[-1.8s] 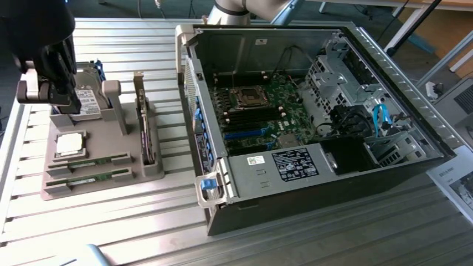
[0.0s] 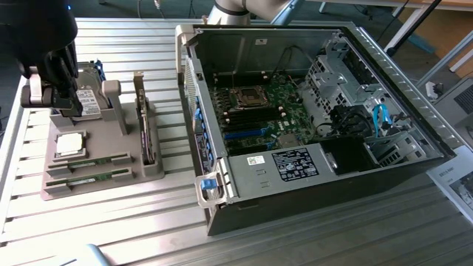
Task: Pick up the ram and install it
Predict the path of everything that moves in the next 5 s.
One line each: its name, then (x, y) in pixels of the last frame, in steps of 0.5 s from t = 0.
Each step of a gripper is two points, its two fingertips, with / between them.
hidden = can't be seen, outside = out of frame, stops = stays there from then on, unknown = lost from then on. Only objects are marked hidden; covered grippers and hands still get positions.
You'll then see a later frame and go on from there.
black robot gripper: (69, 108)/(75, 115) (70, 108)/(75, 115) (70, 109)/(76, 116) (71, 111)/(76, 117) (71, 112)/(76, 119) (72, 113)/(77, 120) (72, 114)/(77, 120) stops

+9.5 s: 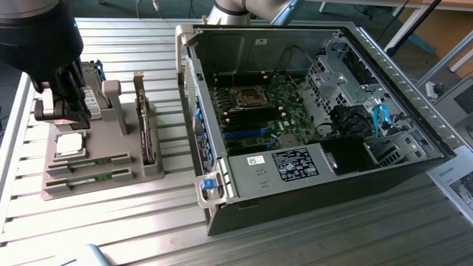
black robot gripper: (79, 122)/(82, 127) (81, 122)/(84, 127) (81, 122)/(84, 127) (81, 123)/(84, 128) (81, 124)/(84, 129) (81, 126)/(84, 130) (81, 128)/(84, 132) (81, 130)/(84, 133) (81, 133)/(84, 137) (81, 137)/(84, 140) (81, 139)/(84, 142)

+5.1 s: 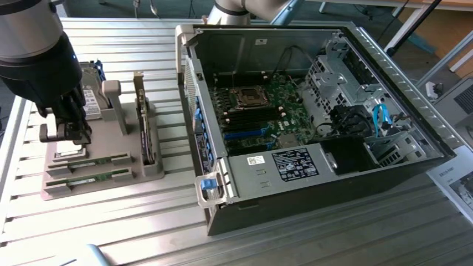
black robot gripper: (81, 139)/(84, 142) (81, 140)/(83, 143) (81, 141)/(83, 144) (81, 141)/(83, 144) (82, 145)/(84, 147) (84, 149)/(86, 150) (85, 150)/(87, 152) (85, 152)/(87, 153) (86, 154)/(88, 154) (87, 155)/(89, 156) (89, 158)/(90, 158)

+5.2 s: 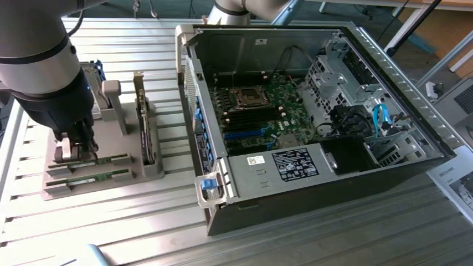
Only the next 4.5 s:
black robot gripper: (89, 159)/(90, 159) (90, 162)/(91, 161) (91, 164)/(92, 163) (91, 166)/(92, 165) (92, 168)/(92, 167) (92, 169)/(92, 167) (92, 170)/(93, 168) (92, 171)/(93, 169) (93, 173)/(93, 170) (94, 175)/(94, 172)

